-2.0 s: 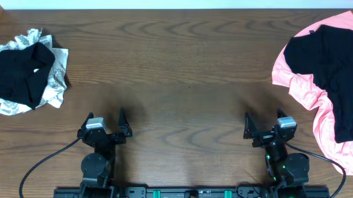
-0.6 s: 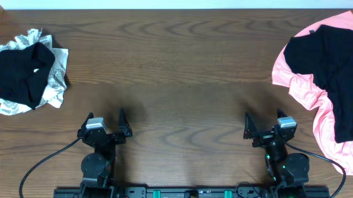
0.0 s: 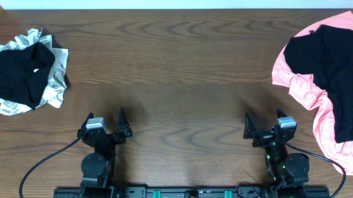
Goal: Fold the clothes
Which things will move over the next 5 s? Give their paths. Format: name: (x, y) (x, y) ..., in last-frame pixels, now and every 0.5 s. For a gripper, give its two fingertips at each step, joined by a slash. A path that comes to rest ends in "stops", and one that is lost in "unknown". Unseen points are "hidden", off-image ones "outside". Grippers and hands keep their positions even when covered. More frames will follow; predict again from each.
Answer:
robot's right gripper: (249, 113)/(277, 109) (249, 113)/(277, 109) (249, 113)/(277, 109) (249, 113)/(277, 109) (257, 108)/(287, 107) (278, 94)/(313, 97) (302, 44)/(339, 49) (315, 41)/(342, 46) (311, 61)/(332, 62) (305, 62)/(324, 61) (301, 67)/(311, 65)

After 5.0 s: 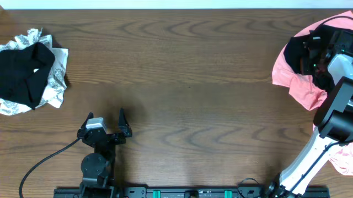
robot's right gripper: (301, 67)/(311, 65) (308, 60)/(314, 59) (318, 48)/(323, 48) (306, 63)/(311, 63) (311, 59)/(311, 59) (322, 47)/(322, 47) (319, 47)/(324, 47) (311, 54)/(319, 54) (306, 65)/(315, 64) (303, 71)/(312, 71) (309, 71)/(309, 71)

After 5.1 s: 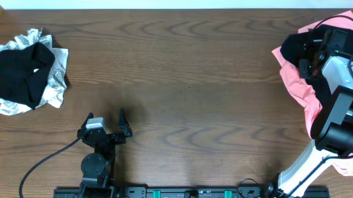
black garment: (329, 70) (329, 69) (329, 69) (329, 69) (334, 71) (335, 69) (303, 64) (256, 67) (231, 69) (223, 70) (222, 70)
robot's left gripper: (91, 114)/(120, 111) (91, 114)/(120, 111) (91, 114)/(120, 111) (91, 114)/(120, 111) (91, 114)/(120, 111) (91, 114)/(120, 111) (91, 114)/(120, 111) (91, 114)/(120, 111) (91, 114)/(120, 111) (92, 113)/(121, 110) (119, 112)/(145, 117)
robot's right gripper: (310, 71)/(310, 71) (310, 72)/(317, 72) (307, 71)/(321, 72) (310, 73)/(310, 73) (330, 54)/(330, 54) (333, 45)/(333, 45) (290, 31)/(290, 31) (220, 50)/(220, 50) (183, 62)/(183, 62) stops

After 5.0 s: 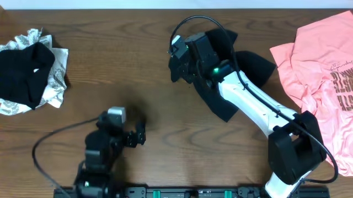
robot's left gripper: (119, 112)/(145, 117) (162, 96)/(183, 113) (163, 85)/(184, 100) (153, 79)/(176, 88) (156, 77)/(177, 86) (161, 68)/(182, 77) (165, 70)/(179, 75) (168, 66)/(168, 66) (168, 65)/(168, 65) (163, 62)/(164, 62) (159, 62)/(160, 62)
robot's right gripper: (181, 61)/(181, 61) (181, 60)/(181, 60) (181, 60)/(181, 60) (181, 60)/(181, 60) (181, 60)/(181, 60) (181, 60)/(181, 60) (181, 60)/(181, 60) (181, 60)/(181, 60) (177, 68)/(188, 59) (203, 90)/(211, 87) (212, 99)/(212, 99)

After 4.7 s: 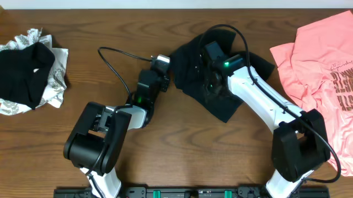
black garment: (221, 73) (219, 73) (217, 73) (214, 79) (212, 84) (208, 89) (204, 93) (204, 94) (203, 95) stops
robot's left gripper: (160, 62)/(161, 62) (154, 61)/(155, 61) (149, 60)/(149, 60) (136, 66)/(136, 66) (133, 87)/(134, 87) (134, 110)/(134, 109) (135, 124)/(136, 124) (133, 129)/(138, 128) (126, 111)/(141, 110) (128, 99)/(142, 98) (136, 59)/(149, 60)
robot's right gripper: (210, 93)/(210, 93) (214, 105)/(214, 105) (218, 113)/(218, 113) (234, 128)/(234, 128) (246, 127)/(246, 127) (248, 127)/(248, 127) (248, 127)/(248, 127) (245, 128)/(255, 127) (245, 128)/(261, 126) (245, 127)/(261, 126) (238, 95)/(258, 94)

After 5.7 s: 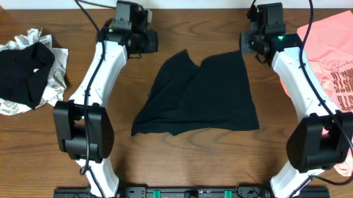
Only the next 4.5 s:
black garment: (201, 97) (201, 97) (201, 97) (201, 97) (201, 97) (197, 96) (194, 91) (196, 90) stops
robot's left gripper: (155, 40)/(155, 40) (169, 49)/(169, 49) (175, 51)/(175, 51) (176, 52)/(176, 52) (175, 60)/(176, 60) (165, 59)/(166, 60) (143, 55)/(143, 55) (138, 50)/(141, 51) (133, 42)/(136, 42) (130, 56)/(132, 56)
robot's right gripper: (248, 38)/(248, 38) (235, 55)/(235, 55) (235, 54)/(235, 54) (233, 61)/(233, 61) (233, 61)/(233, 61) (234, 63)/(234, 63) (243, 62)/(243, 62) (245, 59)/(245, 59) (258, 53)/(258, 53) (248, 70)/(248, 70)

